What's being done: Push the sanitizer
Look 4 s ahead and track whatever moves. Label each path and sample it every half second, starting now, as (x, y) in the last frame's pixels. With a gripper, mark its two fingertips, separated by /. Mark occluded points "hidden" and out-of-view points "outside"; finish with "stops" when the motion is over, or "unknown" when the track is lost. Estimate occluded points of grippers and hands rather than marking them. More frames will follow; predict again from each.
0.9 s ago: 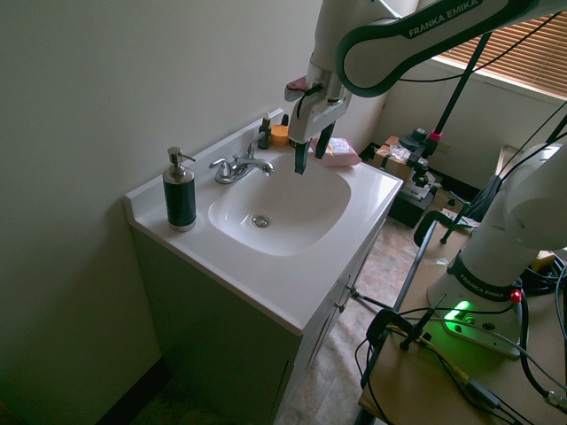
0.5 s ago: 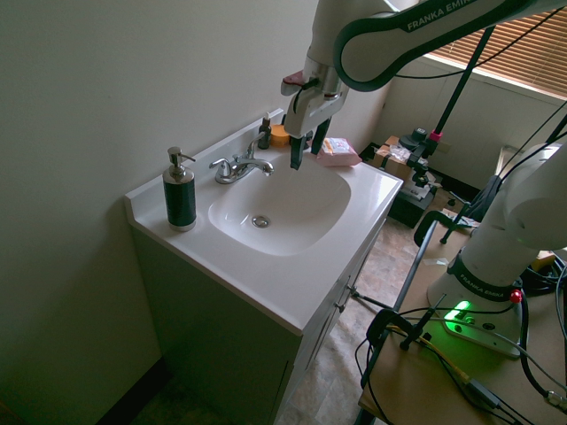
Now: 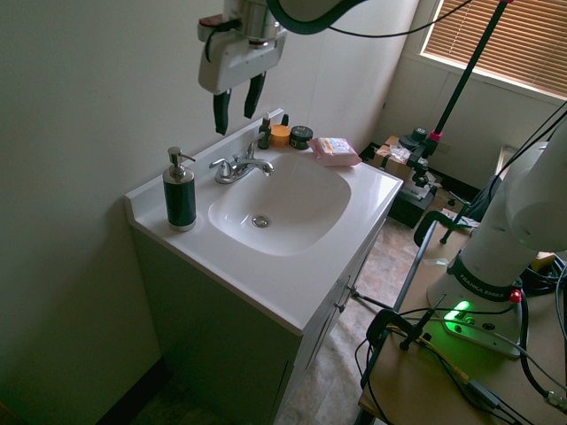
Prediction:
robot gripper with black fingers: (221, 134)/(248, 118) (182, 136)/(212, 119) (172, 139)/(199, 123) (172, 138)/(190, 128) (173, 144)/(186, 136) (175, 149)/(182, 145) (176, 154)/(180, 151) stops

